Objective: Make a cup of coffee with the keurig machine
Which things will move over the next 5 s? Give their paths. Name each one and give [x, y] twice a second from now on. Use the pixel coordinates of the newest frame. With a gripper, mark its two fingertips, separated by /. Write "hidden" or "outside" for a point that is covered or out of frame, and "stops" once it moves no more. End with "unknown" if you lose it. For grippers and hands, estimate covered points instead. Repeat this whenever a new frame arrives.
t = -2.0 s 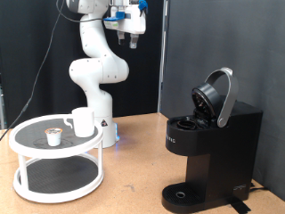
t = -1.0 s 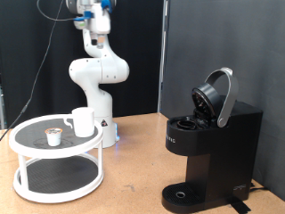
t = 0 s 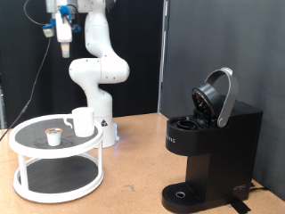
gripper: [66, 53]/[66, 56] [53, 55]/[53, 59] [54, 65]/[53, 70] [53, 93]/[54, 100] [54, 112]/[54, 119] [55, 115]/[55, 123] [53, 124]/[54, 133] [53, 130]/[54, 139] [54, 131]/[54, 140] [53, 132]/[53, 138] [52, 133]/[52, 137]

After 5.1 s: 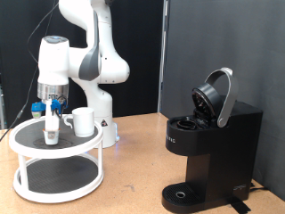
white coffee pod with orange rim: [51, 136] [50, 130] [50, 118] [53, 100] [56, 83] [64, 73] [83, 73] [106, 71] [132, 66] [157, 63] [173, 64]
gripper: [51, 132]/[51, 137] [50, 128]/[50, 132] [49, 121]/[49, 125] [56, 104]/[56, 107] [56, 80]/[57, 82] [57, 72]/[58, 74] [86, 71]/[86, 72] [102, 71]/[102, 72] [129, 65]/[131, 67] [154, 61]/[157, 63] [173, 60]/[178, 61]

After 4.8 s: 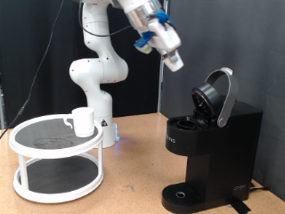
white coffee pod with orange rim: [173, 61] [175, 69] [181, 88] [185, 106] [185, 115] [186, 119] [186, 119] [186, 120] [187, 121] stops
gripper: [169, 60]/[174, 61] [171, 67]/[176, 69] [178, 86]/[183, 89] [181, 102]/[186, 105] [182, 111]/[186, 115] [181, 113]/[186, 118] [179, 111]/[188, 119] [179, 103]/[189, 111] [176, 106]/[186, 113] [175, 108]/[185, 116] [179, 107]/[187, 114]

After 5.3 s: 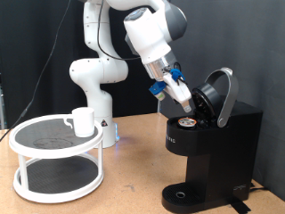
gripper: [179, 103]/[187, 110] [179, 91]/[187, 95] [174, 70]/[182, 72] [171, 60]/[178, 61] [191, 41]/[203, 40] [213, 42]/[228, 42] [231, 49]/[247, 50] [244, 56]/[262, 57] [243, 62]/[256, 62] [234, 69]/[235, 69] [222, 69]/[222, 69]

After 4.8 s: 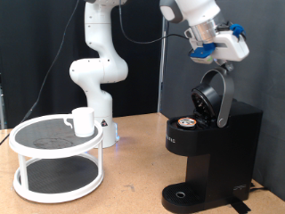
black Keurig lid with silver handle: [212, 98] [205, 99] [201, 107] [196, 114] [196, 116] stops
gripper: [227, 70]/[227, 70] [211, 71]/[211, 71] [188, 83]/[188, 83] [173, 104]/[173, 104] [169, 122]/[169, 122] [166, 123]/[166, 123] [162, 118]/[162, 118] [162, 105]/[162, 105] [158, 102]/[158, 102] [143, 96]/[143, 96] [135, 88]/[135, 88]

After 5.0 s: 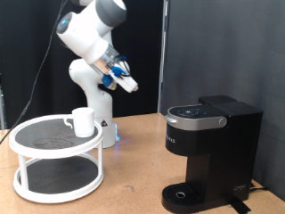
gripper: [135, 88]/[135, 88] [117, 77]/[117, 77] [107, 72]/[107, 72] [89, 70]/[89, 70] [66, 71]/[66, 71] [56, 73]/[56, 73] [61, 84]/[61, 84] [66, 94]/[66, 95] [68, 100]/[67, 107] [69, 107]/[66, 116] [69, 110]/[66, 119]

